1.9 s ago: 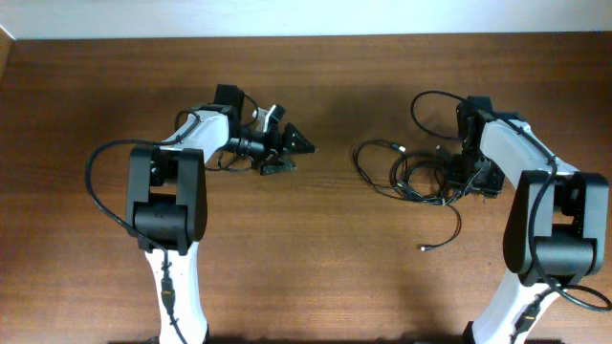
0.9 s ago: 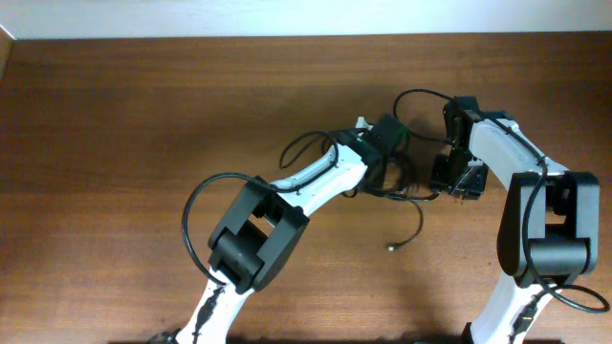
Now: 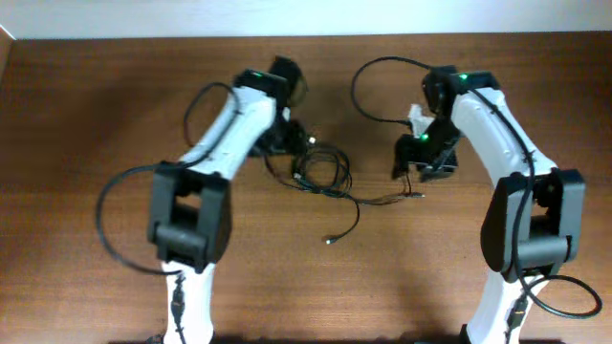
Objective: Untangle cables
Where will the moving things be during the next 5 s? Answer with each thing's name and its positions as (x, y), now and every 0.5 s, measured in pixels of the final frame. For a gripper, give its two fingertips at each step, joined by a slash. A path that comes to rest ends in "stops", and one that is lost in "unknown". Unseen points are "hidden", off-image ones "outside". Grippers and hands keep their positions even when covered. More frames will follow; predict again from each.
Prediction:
black USB cable: (335, 178) (330, 176) (325, 176) (320, 175) (314, 174) (314, 164) (314, 155) (314, 150) (322, 146) (330, 139) (317, 133)
thin black cable: (310, 168) (302, 166) (304, 165) (306, 165) (308, 166) (308, 157) (308, 149) (309, 144) (319, 141) (326, 137) (309, 136)
thin black cable: (331, 185) (329, 185) (325, 188) (315, 187) (300, 183) (299, 171) (297, 158) (298, 153) (309, 151) (321, 148) (314, 148)
robot's left gripper: (268, 157)/(298, 157) (218, 178)/(249, 159) (227, 174)/(260, 154) (234, 170)/(266, 150) (274, 147)/(284, 141) (282, 148)/(289, 144) (298, 149)/(300, 149) (298, 150)/(298, 150) (301, 151)/(301, 151) stops
robot's right gripper: (395, 177)/(420, 180) (329, 172)/(352, 169) (306, 192)/(322, 182) (293, 181)/(293, 181) (295, 162)/(295, 162) (297, 134)/(297, 134) (294, 130)/(294, 130) (305, 133)/(316, 142) (300, 135)/(302, 137) (325, 124)/(325, 124) (309, 117)/(309, 118)

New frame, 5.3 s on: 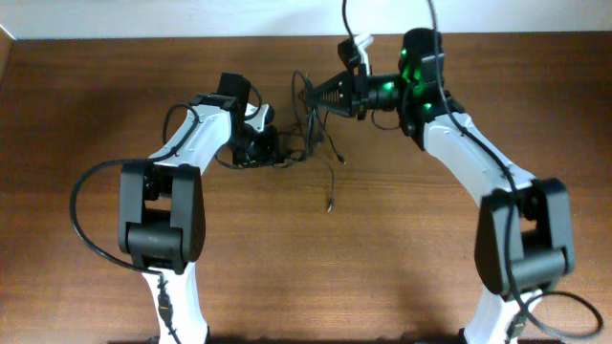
black USB cable: (310, 130) (312, 146) (314, 161) (316, 174) (319, 180) (321, 186) stops
thin black cable: (298, 136) (296, 148) (294, 160) (293, 170) (298, 174) (301, 186) (300, 195) stops
thin black cable: (310, 149) (311, 155) (313, 161) (314, 166) (315, 171) (314, 177) (316, 180) (315, 180) (313, 180) stops
robot's left gripper: (279, 162)/(285, 160) (264, 167)/(270, 165) (239, 164)/(239, 163) (225, 135)/(225, 135) (279, 160)/(282, 159) (254, 162)/(265, 158) (288, 153)/(306, 148) (314, 163)/(314, 163) (247, 167)/(255, 165) (220, 170)/(259, 163) (232, 167)/(260, 160)
robot's right gripper: (308, 99)/(308, 100) (314, 123)/(314, 123) (348, 159)/(348, 159) (347, 162)/(347, 162) (334, 163)/(334, 163) (299, 193)/(330, 193) (362, 189)/(392, 202) (368, 198)/(399, 211) (353, 206)/(388, 213) (336, 187)/(368, 187) (337, 194)/(343, 194)

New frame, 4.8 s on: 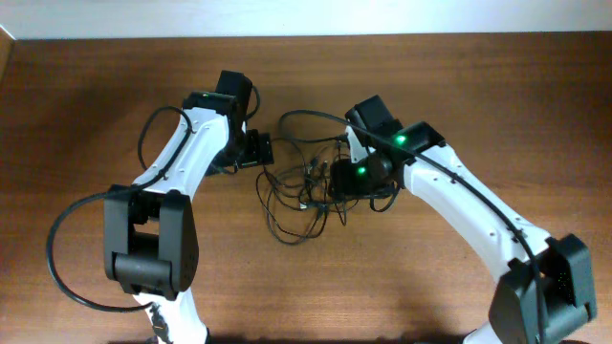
black USB cable: (323, 187) (322, 187) (321, 186) (327, 192) (331, 193) (332, 193) (334, 180) (345, 178) (342, 195) (351, 197) (354, 198)
thin black cable: (296, 195) (294, 195) (290, 196) (295, 194) (296, 193) (298, 193) (296, 189) (296, 186) (296, 184) stops
thin black cable: (310, 180) (307, 179) (305, 176) (307, 169) (309, 166) (311, 166) (311, 161) (310, 162) (310, 161) (311, 161) (303, 159)
robot's left gripper: (223, 171)/(265, 162) (277, 165)/(277, 165) (269, 180)/(269, 180) (266, 181)/(273, 179) (277, 182)/(289, 180) (269, 204)/(285, 205) (262, 197)/(262, 197) (251, 196)/(262, 195) (244, 183)/(279, 182) (265, 176)/(298, 186) (292, 173)/(313, 191)
robot's right gripper: (330, 193)/(354, 192) (339, 191)/(339, 191) (326, 138)/(326, 138) (349, 176)/(377, 174) (367, 180)/(368, 180) (365, 176)/(368, 176) (377, 130)/(377, 130) (406, 136)/(407, 136) (379, 176)/(379, 176) (410, 182)/(410, 182) (409, 183)/(409, 183)

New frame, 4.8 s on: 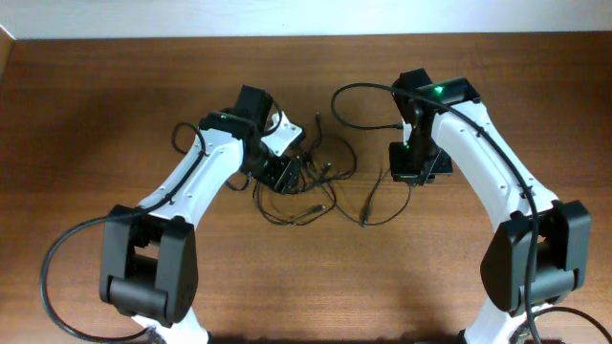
black USB cable: (356, 199) (351, 198) (347, 197) (367, 197) (365, 198) (363, 198) (375, 195) (392, 193) (418, 192) (404, 194) (404, 195)
thin black cable: (296, 184) (285, 182) (274, 179) (272, 179) (272, 179) (272, 179) (274, 177) stops
thin black cable: (312, 161) (290, 158) (268, 155) stops
robot's left gripper: (273, 170)/(297, 184) (307, 179)/(309, 180) (252, 160)/(252, 160) stops
robot's right gripper: (410, 183)/(410, 183) (409, 183)/(409, 183) (396, 180)/(405, 180) (374, 141)/(408, 140) (321, 183)/(344, 175) (310, 192)/(324, 185) (317, 186)/(317, 186) (409, 147)/(409, 147) (469, 192)/(469, 192) (419, 210)/(444, 219) (414, 164)/(459, 171)

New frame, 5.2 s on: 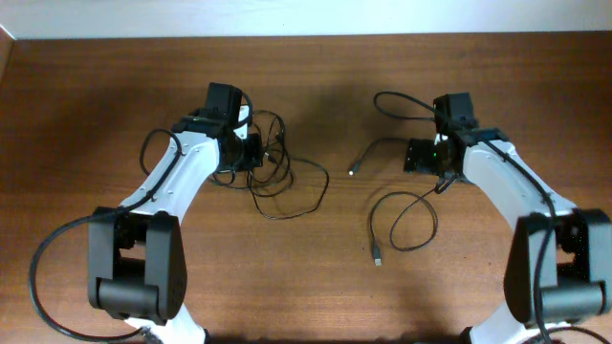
black USB cable: (404, 195) (402, 198) (400, 202) (452, 164) (516, 117) (496, 140) (476, 163) (471, 168) stops
thin black cable: (277, 176) (277, 176) (277, 176) (277, 176) (277, 176) (277, 176) (277, 176) (277, 176) (277, 176) (277, 176) (284, 187)
robot's left gripper: (251, 161)/(251, 161) (251, 161)/(251, 161) (251, 161)/(251, 161) (251, 161)/(251, 161) (251, 161)/(251, 161) (251, 161)/(251, 161) (251, 161)/(251, 161) (251, 161)/(251, 161) (251, 161)/(251, 161) (251, 161)/(251, 161) (262, 142)/(262, 142)
robot's right gripper: (413, 160)/(455, 169) (432, 188)/(432, 188) (418, 208)/(436, 212) (445, 147)/(446, 147) (555, 105)/(555, 106) (500, 172)/(500, 172) (500, 152)/(538, 181) (468, 175)/(468, 175) (437, 169)/(437, 169) (395, 172)/(406, 176) (306, 159)/(319, 154)

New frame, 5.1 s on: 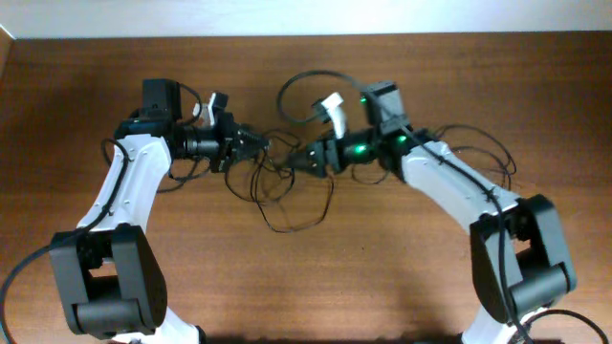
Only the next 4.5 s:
thin black cable: (285, 189) (290, 200) (287, 196) (281, 187) (274, 186) (259, 210) (257, 203) (258, 200) (255, 190) (247, 178)
thin black cable: (264, 168) (267, 184) (280, 176) (294, 161) (301, 155) (282, 178) (279, 180) (277, 177) (265, 165) (259, 153)
robot's left gripper: (267, 143)/(267, 143) (244, 163)/(260, 142) (237, 193)/(263, 186) (244, 202)/(244, 202) (235, 202)/(238, 201) (211, 208)/(250, 192) (212, 190)/(212, 190) (231, 197)/(231, 197) (231, 198)/(235, 195) (230, 198)/(236, 194)
robot's right gripper: (289, 163)/(300, 154) (269, 171)/(269, 170) (270, 146)/(270, 146) (308, 127)/(308, 127) (363, 78)/(364, 78) (363, 106)/(375, 104) (291, 145)/(306, 143) (244, 160)/(259, 160) (257, 176)/(257, 176) (252, 140)/(252, 140)

